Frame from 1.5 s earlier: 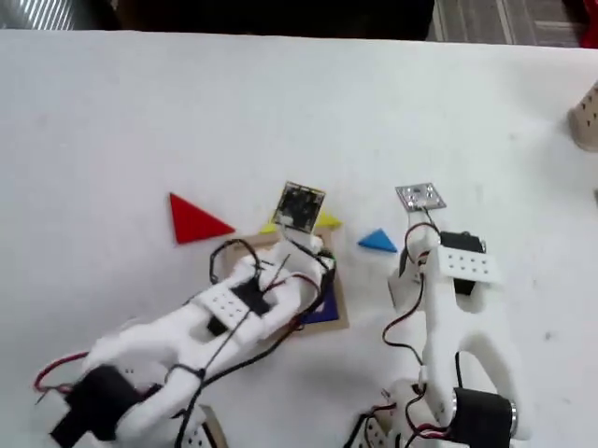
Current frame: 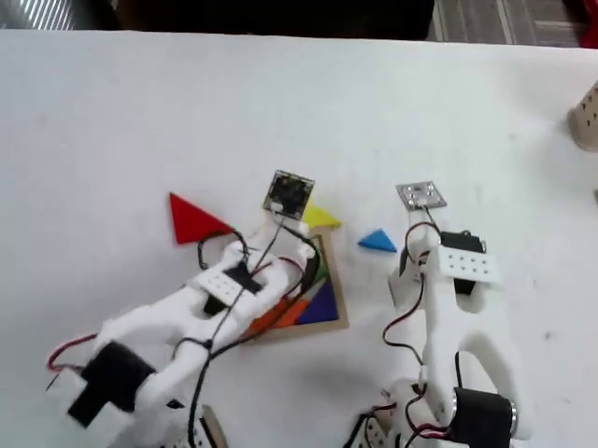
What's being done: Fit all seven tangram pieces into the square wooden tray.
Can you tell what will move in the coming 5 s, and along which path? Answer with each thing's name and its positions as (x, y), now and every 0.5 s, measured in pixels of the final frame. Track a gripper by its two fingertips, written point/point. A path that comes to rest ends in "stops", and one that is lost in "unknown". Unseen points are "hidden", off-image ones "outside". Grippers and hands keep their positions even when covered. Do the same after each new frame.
green square piece: (313, 271) (313, 271) (313, 271) hidden hidden hidden (297, 281) (297, 281) (302, 271) (304, 269) hidden
left gripper: (278, 269)/(304, 277) (279, 267)/(306, 275) (280, 266)/(308, 274) (286, 264)/(313, 272) (291, 268)/(313, 277) (277, 277)/(298, 285) (249, 274)/(268, 280) (247, 298)/(264, 305) (260, 299)/(276, 306) (265, 292)/(282, 299) (277, 278)/(294, 285)

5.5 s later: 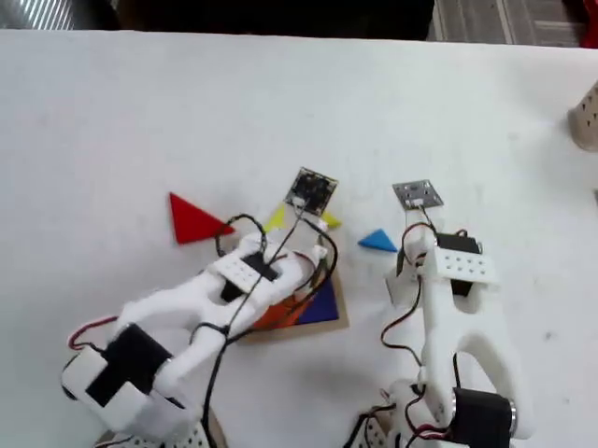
green square piece: hidden hidden hidden (299, 283) (308, 285) (311, 286) (312, 286) (312, 286) (314, 279) stops
small brown triangle: hidden hidden hidden (258, 300) hidden hidden (259, 301) hidden (292, 298) hidden hidden
left gripper: (292, 262)/(308, 270) (289, 265)/(306, 273) (277, 271)/(295, 278) (267, 279)/(284, 286) (280, 286)/(296, 293) (273, 282)/(289, 289) (256, 276)/(272, 282) (255, 300)/(270, 306) (265, 303)/(281, 310) (275, 303)/(291, 310) (285, 303)/(301, 310)

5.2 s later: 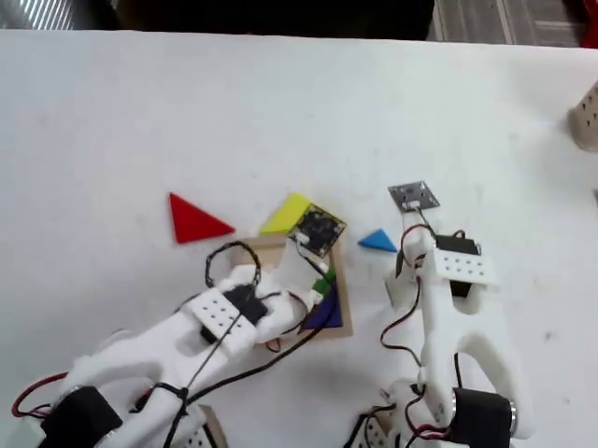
left gripper: (289, 303)/(305, 311) (281, 288)/(297, 295) (281, 280)/(298, 286) (284, 279)/(301, 286) (272, 281)/(288, 287) (256, 283)/(272, 289) (265, 293)/(281, 299) (257, 288)/(273, 292) (268, 296)/(284, 301) (258, 291)/(275, 296) (210, 271)/(226, 272)
right gripper: (396, 307)/(409, 306) (396, 307)/(409, 306) (396, 307)/(409, 306) (396, 307)/(409, 306) (396, 307)/(409, 306) (396, 307)/(409, 306) (396, 307)/(409, 306) (396, 307)/(409, 306) (396, 307)/(409, 306) (396, 307)/(409, 306) (368, 290)/(381, 287)

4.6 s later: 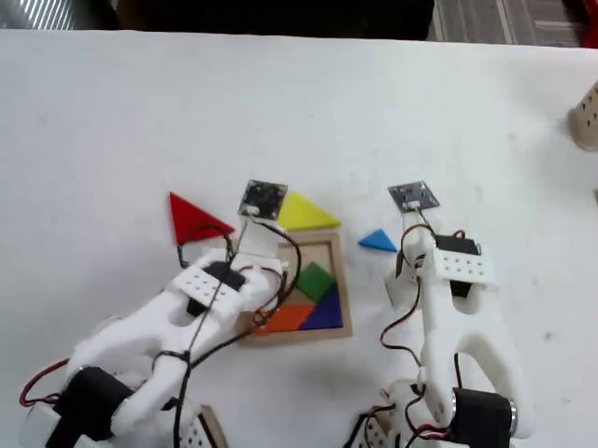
green square piece: (315, 281) (315, 281) (314, 282) (306, 286) (305, 287) hidden hidden hidden hidden hidden (313, 283)
small brown triangle: (292, 299) (292, 299) (292, 299) (280, 297) (277, 297) (278, 297) (280, 298) (282, 299) (284, 299) stops
left gripper: (255, 289)/(272, 294) (198, 266)/(214, 266) (163, 267)/(180, 263) stops
right gripper: (396, 307)/(409, 306) (360, 286)/(373, 283) (330, 274)/(342, 269) (315, 281)/(327, 275) (289, 278)/(300, 272) (269, 293)/(279, 284) (264, 304)/(275, 295) (264, 300)/(275, 292) (267, 306)/(277, 298) (266, 305)/(277, 297) (262, 312)/(273, 304)

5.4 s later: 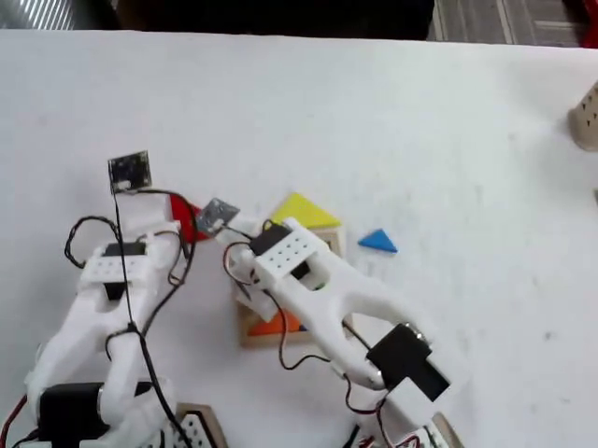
right gripper: (269, 321)/(279, 312) (282, 285)/(293, 277) (285, 287)/(297, 279) (289, 288)/(300, 281) (289, 289)/(300, 282) (288, 289)/(299, 282) (315, 271)/(327, 265) (355, 250)/(368, 242) (370, 258)/(381, 239) (379, 256)/(386, 230) (379, 252)/(387, 228)

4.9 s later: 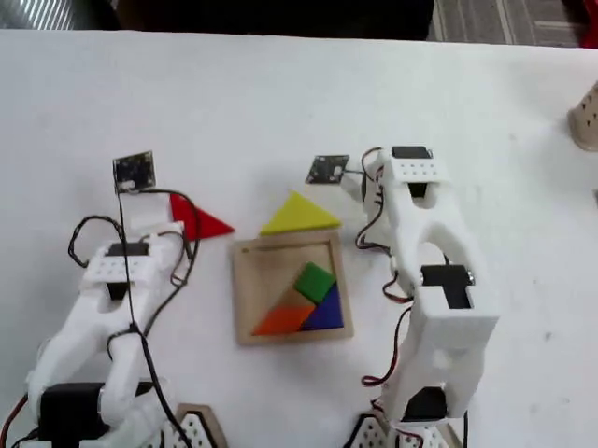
small light blue triangle: hidden hidden hidden (380, 244) (385, 245) (387, 246) (397, 251) (401, 253) (402, 254) (400, 257) (398, 259)
right gripper: (379, 252)/(387, 228) (378, 250)/(387, 228) (377, 249)/(387, 228) (376, 247)/(388, 229) (374, 234)/(396, 221) (373, 245)/(398, 231) (381, 248)/(406, 235) (384, 251)/(409, 238) (385, 250)/(410, 238) (386, 247)/(411, 235) (387, 245)/(414, 236)

